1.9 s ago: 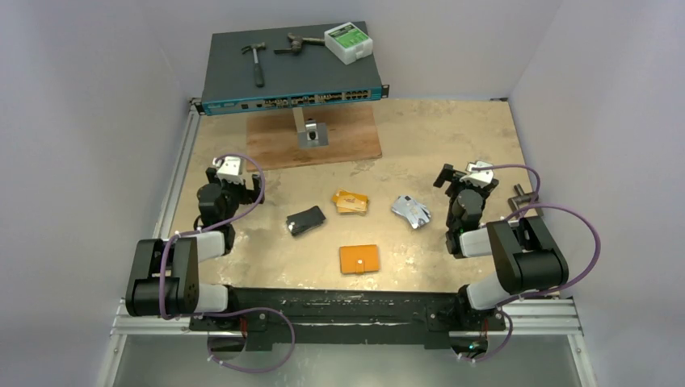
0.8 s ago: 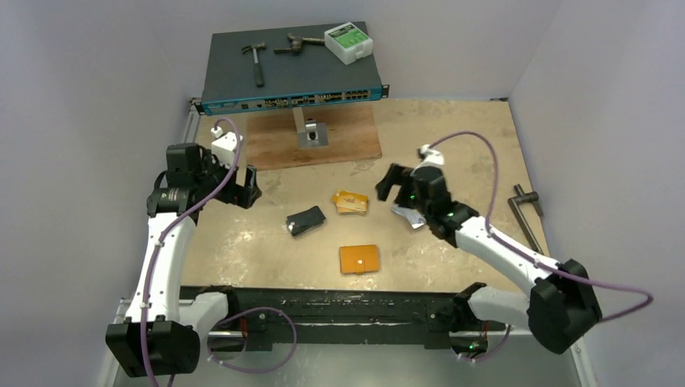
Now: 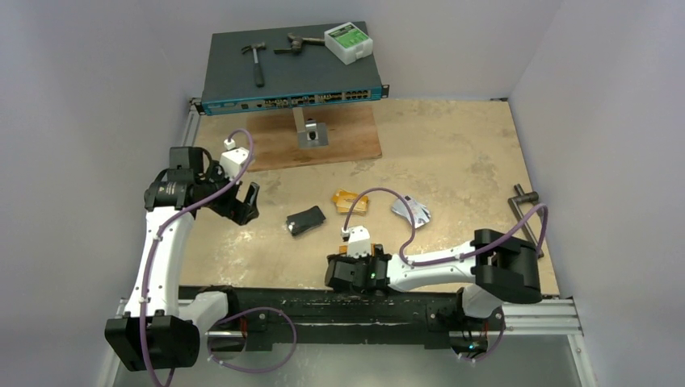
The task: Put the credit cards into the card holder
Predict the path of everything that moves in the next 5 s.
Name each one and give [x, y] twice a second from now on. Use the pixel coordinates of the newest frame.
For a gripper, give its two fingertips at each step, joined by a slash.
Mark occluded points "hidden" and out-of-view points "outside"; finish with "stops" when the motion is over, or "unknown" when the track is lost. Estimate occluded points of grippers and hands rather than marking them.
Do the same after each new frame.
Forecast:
orange card holder: [360, 259] [358, 257] [351, 255] [343, 256] [347, 261] [352, 254] [346, 237] [339, 226] [333, 223] [327, 223] [321, 223]
robot's left gripper: [232, 197]/[258, 213] [232, 197]/[258, 213] [233, 196]/[259, 213] [275, 215]/[296, 230] [307, 228]/[326, 236] [319, 234]/[335, 239] [328, 235]/[337, 241] [331, 231]/[333, 235] [327, 226]/[329, 232] [323, 221]/[323, 224] [319, 219]/[319, 220]
robot's right gripper: [339, 276]/[371, 269] [349, 271]/[379, 270] [348, 248]/[370, 253] [351, 245]/[362, 249] [356, 250]/[357, 251] [364, 243]/[365, 243] [352, 217]/[353, 218] [343, 208]/[344, 208] [340, 208]/[341, 208] [337, 206]/[338, 206] [335, 206]/[336, 206]

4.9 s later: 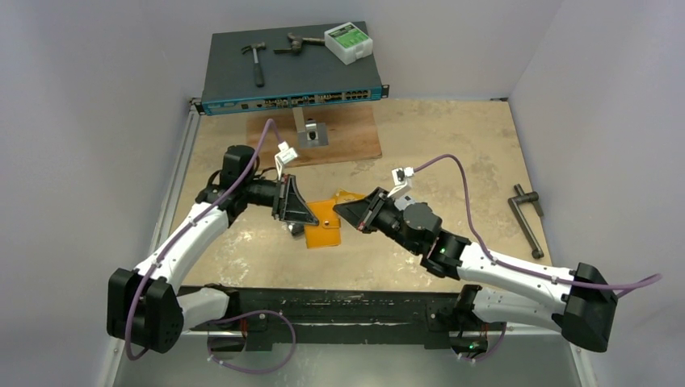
orange card holder: [322, 224] [314, 213] stops
robot's left gripper: [319, 220]/[319, 220] [312, 206]/[313, 207] stops
robot's right gripper: [335, 207]/[336, 207] [329, 201]/[348, 202] [306, 219]/[334, 212] [312, 218]/[331, 212] [315, 212]/[328, 207] [326, 204]/[328, 204] [343, 198]/[345, 198] [343, 205]/[357, 202] [315, 212]/[345, 201] [314, 212]/[333, 205] [319, 210]/[321, 210]

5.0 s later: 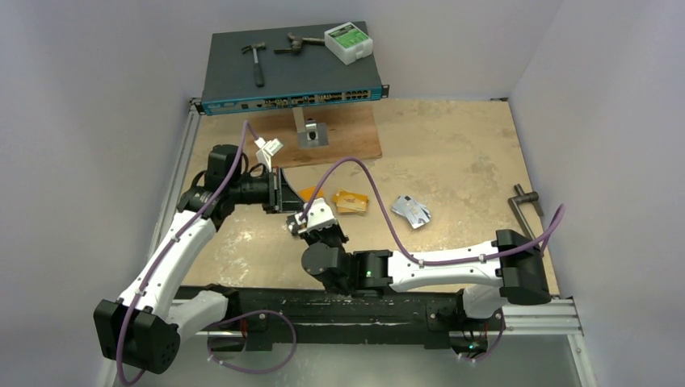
robot's right gripper: [319, 210]/[321, 210] [328, 208]/[330, 207] [332, 212]/[350, 204] [322, 220]/[343, 207] [311, 220]/[330, 206] [317, 207]/[333, 197] [319, 204]/[322, 202] [328, 193]/[330, 192] [349, 182]/[351, 181] [310, 208]/[339, 193] [323, 209]/[336, 203]

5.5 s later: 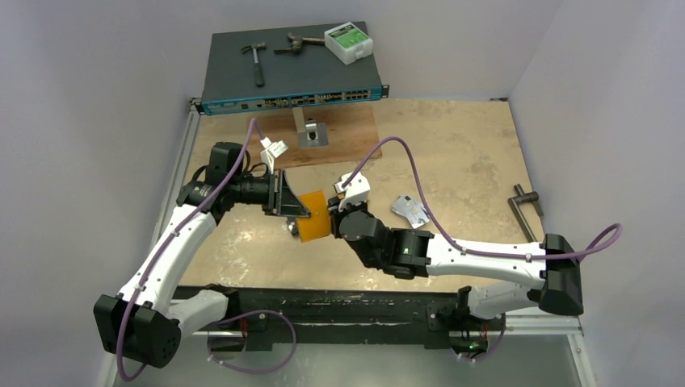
orange card holder: [314, 216] [325, 236] [337, 258] [336, 259] [335, 260] [342, 258] [354, 261] [355, 266] [354, 273] [357, 276] [360, 277]
robot's left gripper: [309, 213]/[310, 213] [307, 214]/[313, 214] [292, 213]/[307, 218] [295, 224]/[305, 240] [301, 231]/[309, 252] [312, 241]/[315, 264] [333, 232]/[342, 253] [338, 237]/[349, 257] [337, 243]/[343, 264] [329, 258]/[328, 280] [327, 263]/[322, 284]
robot's right gripper: [329, 204]/[336, 201] [339, 206]/[341, 205] [344, 226]/[346, 226] [324, 246]/[326, 246] [358, 241]/[359, 242] [375, 251]/[377, 252] [375, 246]/[376, 247] [364, 251]/[365, 252] [370, 251]/[371, 251] [376, 259]/[378, 259] [383, 272]/[385, 272]

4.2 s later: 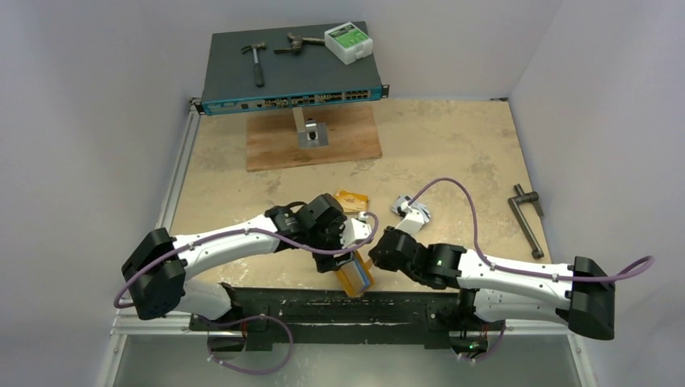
orange card holder: [354, 275] [358, 276] [361, 278] [365, 279] [371, 282] [372, 282] [371, 282] [369, 281] stops
robot's left gripper: [335, 246]/[339, 268] [327, 259]/[325, 281] [332, 258]/[326, 278] [333, 247]/[328, 264] [330, 245]/[327, 262] [324, 239]/[322, 257] [314, 223]/[320, 244] [317, 240]/[330, 262] [318, 253]/[335, 270] [315, 248]/[329, 270] [315, 247]/[328, 270]
robot's right gripper: [371, 252]/[373, 252] [380, 264]/[382, 264] [381, 272]/[383, 273] [381, 268]/[394, 273] [372, 249]/[379, 251] [369, 258]/[385, 264] [363, 271]/[382, 277] [348, 265]/[359, 267] [344, 258]/[356, 261] [355, 249]/[373, 251] [362, 254]/[380, 254]

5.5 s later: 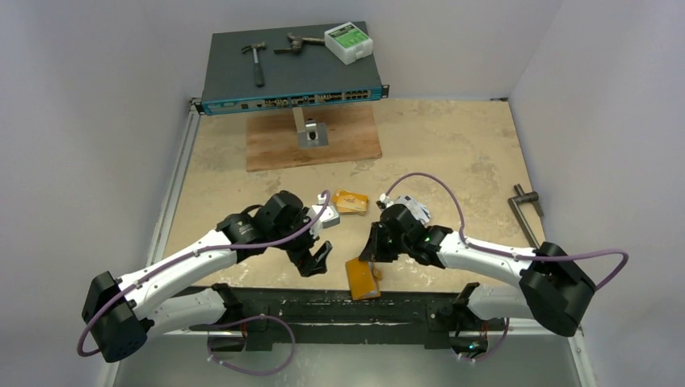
orange card holder: [363, 278] [363, 258] [353, 256] [352, 255] [348, 258] [344, 257] [341, 256] [337, 258] [335, 260] stops
robot's left gripper: [313, 246]/[326, 269] [326, 232]/[337, 262] [332, 229]/[345, 259] [331, 234]/[347, 263] [333, 237]/[346, 270] [332, 236]/[345, 268] [330, 238]/[338, 251] [330, 241]/[330, 242] [330, 247]/[331, 248] stops
robot's right gripper: [361, 257]/[362, 257] [366, 234]/[368, 235] [359, 229]/[360, 230] [356, 230]/[357, 231] [354, 235]/[355, 236] [352, 232]/[353, 234] [351, 229]/[352, 231] [350, 222]/[361, 235] [351, 235]/[361, 244] [344, 245]/[355, 252] [337, 252]/[346, 257]

